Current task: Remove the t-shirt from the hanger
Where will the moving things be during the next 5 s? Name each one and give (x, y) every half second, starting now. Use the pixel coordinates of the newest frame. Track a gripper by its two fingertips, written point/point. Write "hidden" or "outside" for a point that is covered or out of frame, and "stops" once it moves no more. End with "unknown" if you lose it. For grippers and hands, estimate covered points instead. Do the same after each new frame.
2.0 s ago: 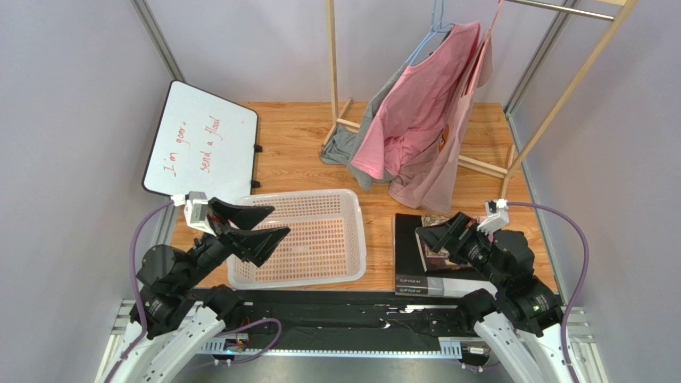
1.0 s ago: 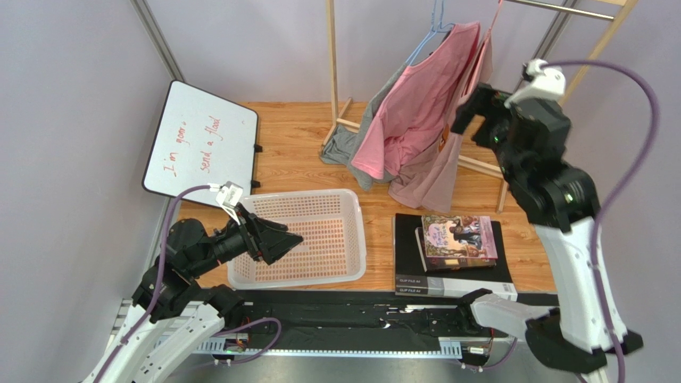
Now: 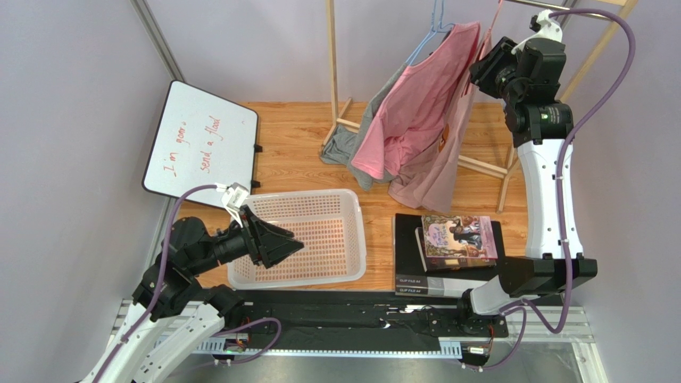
dusty pink t-shirt: (443, 138) (439, 138) (438, 138) (428, 142) (415, 166) (416, 198) (420, 203) (422, 197) (420, 191) (418, 189) (414, 193)
pink wire hanger: (478, 59) (475, 57) (474, 59) (448, 71) (443, 100) (449, 135) (453, 144) (458, 145) (460, 141) (470, 134) (470, 138)
robot's left gripper: (293, 234)/(303, 242) (296, 233)/(304, 240) (302, 232)/(309, 239) (310, 227)/(318, 234) (339, 223)/(350, 237) (372, 213)/(388, 238) (400, 223)/(412, 250) (417, 229)/(417, 229) (395, 231)/(395, 231) (380, 240)/(380, 240) (375, 236)/(375, 236)
robot's right gripper: (472, 67)/(482, 72) (466, 70)/(466, 70) (465, 66)/(465, 66) (436, 90)/(436, 90) (429, 127)/(429, 127) (434, 149)/(434, 149) (436, 153)/(436, 153) (434, 156)/(434, 156) (440, 150)/(440, 150) (454, 139)/(454, 139) (454, 134)/(454, 134)

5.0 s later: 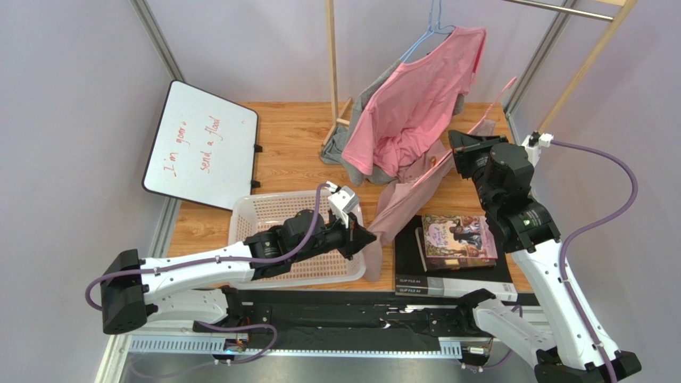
dusty pink t-shirt: (414, 194) (402, 195) (412, 171) (338, 149) (295, 221) (312, 229) (317, 236) (319, 241) stops
pink wire hanger: (470, 138) (453, 170) (488, 173) (448, 175) (442, 178) (436, 178) (425, 179) (427, 178) (429, 179) (448, 175) (464, 173)
robot's left gripper: (375, 236)/(375, 236) (402, 191)/(402, 191) (404, 146)/(404, 146) (306, 63)/(306, 63) (268, 119)/(268, 119) (304, 180)/(304, 180) (298, 226)/(298, 226) (298, 233)/(310, 234) (364, 239)/(372, 249) (414, 234)/(426, 249) (416, 231)/(417, 232)
robot's right gripper: (453, 134)/(453, 134) (434, 163)/(434, 163) (473, 172)/(473, 172) (434, 176)/(434, 176) (427, 175)/(427, 175) (424, 176)/(424, 176) (412, 178)/(412, 178) (413, 178)/(413, 178) (416, 179)/(416, 179) (430, 186)/(430, 186) (433, 184)/(433, 184)

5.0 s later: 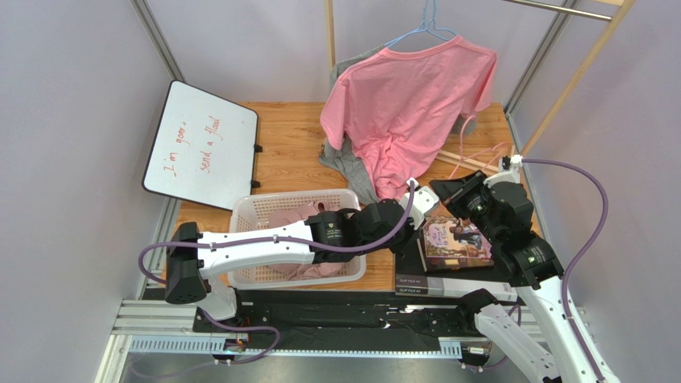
pink wire hanger: (464, 173) (468, 168) (461, 166) (447, 166) (451, 144) (493, 101) (512, 70) (515, 56) (522, 53) (552, 79) (548, 79)
robot's left gripper: (416, 231)/(418, 233) (417, 215)/(417, 215) (412, 211)/(412, 211) (396, 210)/(407, 219) (340, 221)/(354, 230) (310, 238)/(322, 246) (308, 242)/(321, 249) (325, 237)/(339, 246) (329, 238)/(342, 248) (327, 239)/(340, 248) (323, 244)/(335, 252)
robot's right gripper: (432, 184)/(432, 184) (419, 188)/(428, 194) (410, 193)/(416, 197) (408, 196)/(408, 196) (423, 187)/(423, 187) (459, 143)/(459, 143) (478, 108)/(478, 108) (483, 91)/(483, 91) (486, 88)/(486, 88) (492, 107)/(511, 127) (503, 136)/(536, 157)

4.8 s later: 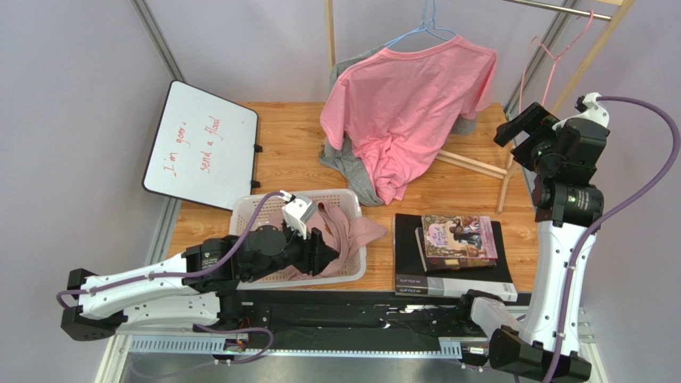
pink wire hanger: (546, 74) (551, 85) (553, 81) (548, 80) (544, 82) (544, 84) (545, 85) (550, 87) (558, 87) stops
robot's right gripper: (501, 127)/(531, 148) (504, 142)/(539, 162) (428, 101)/(446, 108) (395, 54)/(403, 59) (388, 48)/(394, 51) (392, 37)/(396, 39) (394, 43)/(396, 44) (395, 46)/(395, 46) (423, 59)/(423, 59) (430, 60)/(438, 65) (412, 41)/(421, 46)

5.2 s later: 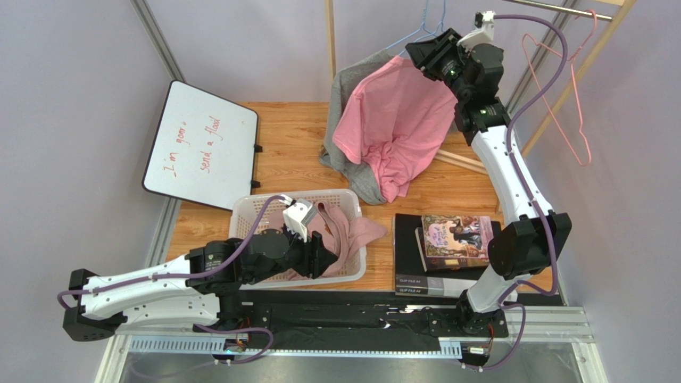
pink wire hanger: (562, 83) (549, 79) (561, 81) (553, 79) (557, 84) (545, 89) (546, 86) stops
bright pink t-shirt: (404, 118) (402, 116) (402, 116) (402, 116) (409, 119) (423, 116) (429, 117) (432, 138) (427, 159) (426, 166) (426, 172)
blue wire hanger: (441, 43) (441, 40) (441, 40) (440, 39) (447, 41) (449, 46) (450, 52) (457, 79) (454, 108) (452, 123) (455, 134)
grey long-sleeved shirt: (383, 121) (383, 121) (383, 121) (383, 121) (383, 121) (383, 121) (388, 120) (394, 116) (399, 114) stops
robot's left gripper: (323, 248)/(337, 256) (322, 247)/(335, 255) (321, 246)/(334, 254) (320, 246)/(332, 254) (321, 247)/(334, 255) (324, 248)/(337, 256) (327, 249)/(340, 257) (338, 232)/(353, 243) (348, 186)/(368, 200) (365, 191)/(382, 204) (368, 199)/(368, 199)
robot's right gripper: (409, 45)/(415, 48) (405, 44)/(409, 47) (402, 35)/(407, 39) (403, 37)/(403, 37) (411, 42)/(411, 42) (416, 56)/(416, 56) (413, 58)/(413, 58) (426, 86)/(426, 86) (417, 125)/(417, 125) (419, 136)/(419, 136) (423, 138)/(423, 138)

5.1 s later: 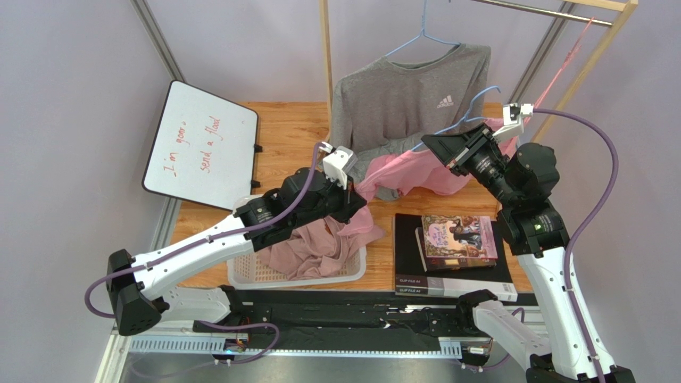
bright pink t-shirt: (426, 173) (413, 183) (404, 189) (393, 183) (379, 168) (270, 173) (243, 206) (257, 227) (302, 231) stops
blue wire hanger: (455, 135) (454, 143) (448, 148) (446, 153) (473, 156) (448, 152) (447, 152) (446, 155) (449, 160) (444, 163) (417, 169)
robot's left gripper: (365, 201)/(365, 201) (324, 201)/(324, 201) (316, 207)/(316, 207) (374, 177)/(374, 177) (350, 129)/(350, 129) (203, 108)/(203, 108) (146, 133)/(146, 133) (195, 145)/(195, 145) (325, 219)/(325, 219) (326, 238)/(327, 238) (320, 217)/(330, 229)
robot's right gripper: (425, 137)/(425, 137) (430, 138)/(430, 138) (437, 139)/(437, 139) (412, 142)/(412, 142) (453, 148)/(453, 148) (427, 144)/(427, 144) (427, 144)/(427, 144) (426, 147)/(426, 147) (430, 153)/(430, 153) (424, 158)/(424, 158) (401, 166)/(401, 166)

